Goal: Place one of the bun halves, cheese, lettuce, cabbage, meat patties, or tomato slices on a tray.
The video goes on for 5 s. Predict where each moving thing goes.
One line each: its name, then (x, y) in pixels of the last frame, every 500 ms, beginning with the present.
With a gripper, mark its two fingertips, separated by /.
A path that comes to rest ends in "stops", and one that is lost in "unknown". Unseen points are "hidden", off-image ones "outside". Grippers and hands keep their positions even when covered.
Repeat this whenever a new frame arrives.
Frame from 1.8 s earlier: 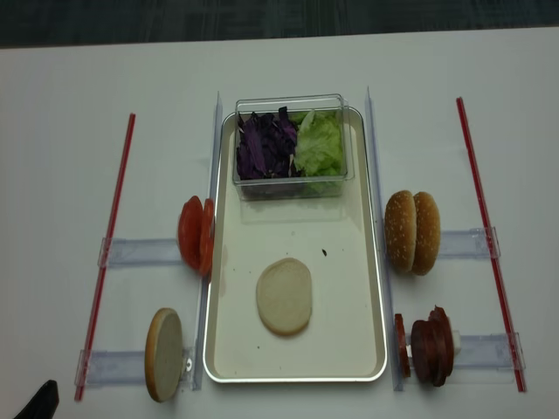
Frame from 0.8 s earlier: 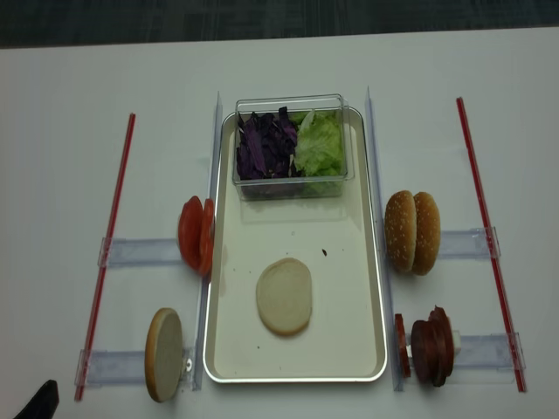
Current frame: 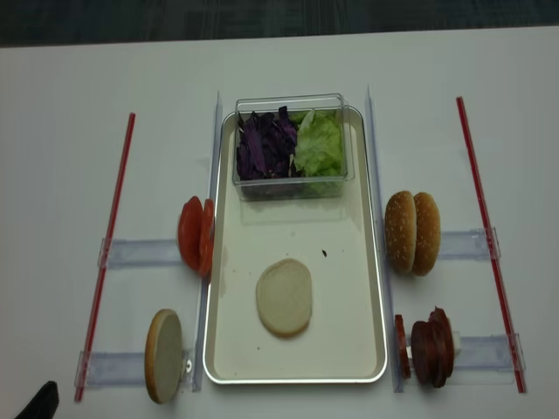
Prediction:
right gripper: outside outside outside (460, 148)/(502, 150) (428, 114)/(475, 108) (408, 99)/(450, 94) (385, 95)/(423, 89) (362, 90)/(397, 84) (333, 118)/(366, 111) (307, 144)/(338, 135) (301, 142)/(333, 134)

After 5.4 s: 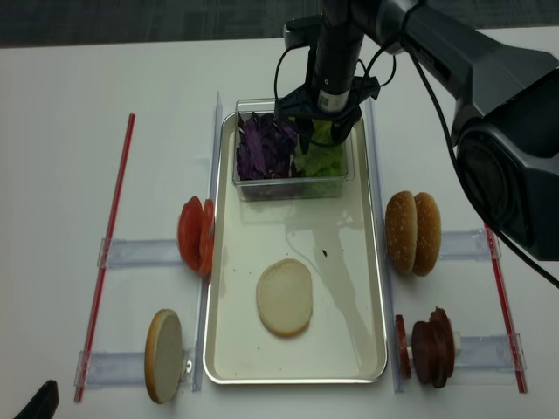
green lettuce leaf: (319, 147) (319, 149) (318, 147) (318, 146) (318, 144) (320, 139) (315, 155) (302, 210) (290, 289) (291, 300) (288, 299)
right gripper: (304, 154)/(336, 145) (302, 163)/(331, 154) (306, 153)/(327, 146) (310, 143)/(323, 139) (314, 133)/(320, 131) (317, 126)/(323, 124) (313, 143)/(319, 141) (298, 198)/(304, 196) (282, 272)/(288, 271) (285, 285)/(291, 283) (281, 284)/(287, 283)

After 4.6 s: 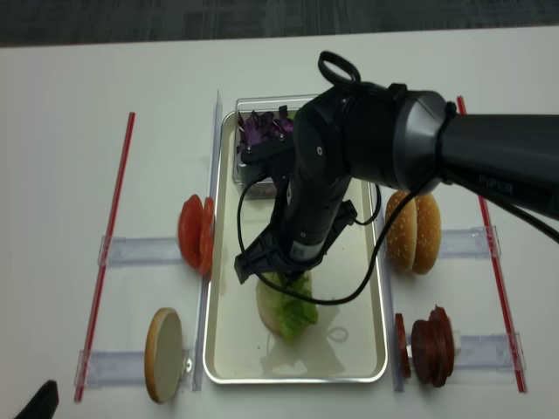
right gripper: (286, 286)/(292, 285) (280, 284)/(286, 282) (283, 286)/(289, 284) (285, 289)/(291, 287) (274, 299)/(301, 283) (272, 304)/(308, 282) (279, 299)/(314, 275) (283, 296)/(319, 270) (285, 289)/(323, 262) (287, 272)/(326, 245) (280, 256)/(324, 225)

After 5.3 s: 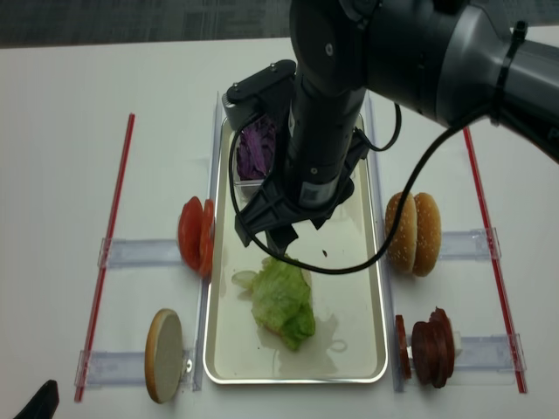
right gripper: (279, 256)/(322, 223) (339, 176)/(380, 161) (411, 130)/(455, 120) (469, 112)/(514, 109) (492, 122)/(540, 122) (505, 146)/(552, 148) (524, 196)/(557, 200) (539, 260)/(557, 266) (551, 312)/(557, 319) (555, 353)/(557, 360) (557, 377)/(557, 384)

